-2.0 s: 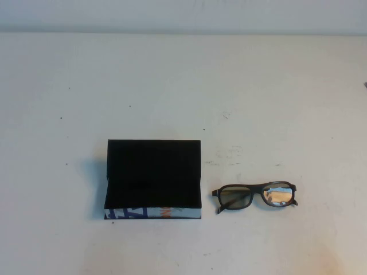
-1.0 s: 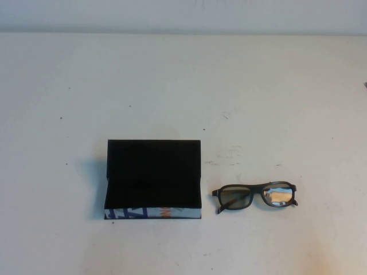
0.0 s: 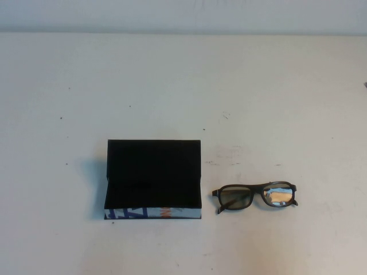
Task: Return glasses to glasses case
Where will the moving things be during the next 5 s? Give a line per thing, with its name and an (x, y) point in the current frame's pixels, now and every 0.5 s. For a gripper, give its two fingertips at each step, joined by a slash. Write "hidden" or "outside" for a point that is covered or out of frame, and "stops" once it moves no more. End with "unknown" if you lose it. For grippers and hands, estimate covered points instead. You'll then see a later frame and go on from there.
black-framed glasses: (255, 196) (255, 196) (255, 196) (255, 196) (255, 196) (256, 198) (256, 198) (255, 194) (259, 199) (245, 179) (220, 181)
robot's right gripper: outside (332, 194)/(332, 194) (283, 209)/(282, 197) (266, 204)/(260, 178) (261, 210)/(255, 186) (259, 210)/(253, 187) (258, 210)/(252, 190) (256, 201)/(254, 190) (259, 204)/(258, 198) (257, 188)/(256, 186) (164, 180)/(163, 177)

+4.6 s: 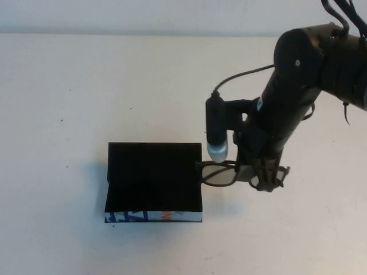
black-framed glasses: (243, 175) (214, 183) (185, 192) (157, 200) (157, 200) (156, 196) (155, 195) (155, 195) (155, 195) (156, 197) (157, 200)
robot's left gripper: outside outside outside outside outside outside outside (16, 231)/(16, 231) (104, 232)/(104, 232) (134, 221)/(134, 221) (144, 230)/(144, 230)
robot's right gripper: (241, 177)/(241, 174) (156, 186)/(155, 183) (155, 198)/(154, 195) (155, 203)/(155, 200) (152, 184)/(150, 168) (154, 150)/(154, 150) (154, 150)/(154, 150) (162, 136)/(162, 136) (177, 115)/(177, 115) (170, 113)/(170, 113) (163, 109)/(163, 109)

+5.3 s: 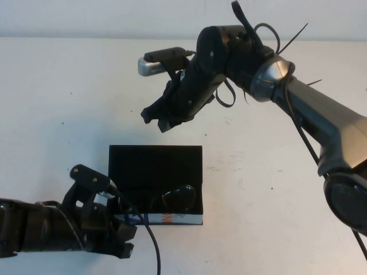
black patterned glasses case: (155, 185) (156, 183) (155, 183) (154, 185) (153, 189) (153, 192) stops
robot's left gripper: (139, 230)/(139, 230) (143, 223)/(143, 223) (144, 224)/(144, 224) (144, 224)/(144, 224) (144, 223)/(144, 223) (141, 217)/(141, 217) (82, 137)/(82, 137) outside outside stops
robot's right gripper: (161, 126)/(161, 126) (165, 144)/(165, 144) (157, 146)/(157, 146) (152, 172)/(152, 172) (157, 195)/(157, 195) (159, 194)/(159, 194) (171, 133)/(171, 133) (276, 183)/(276, 183) (318, 204)/(318, 204) (316, 223)/(316, 223) outside

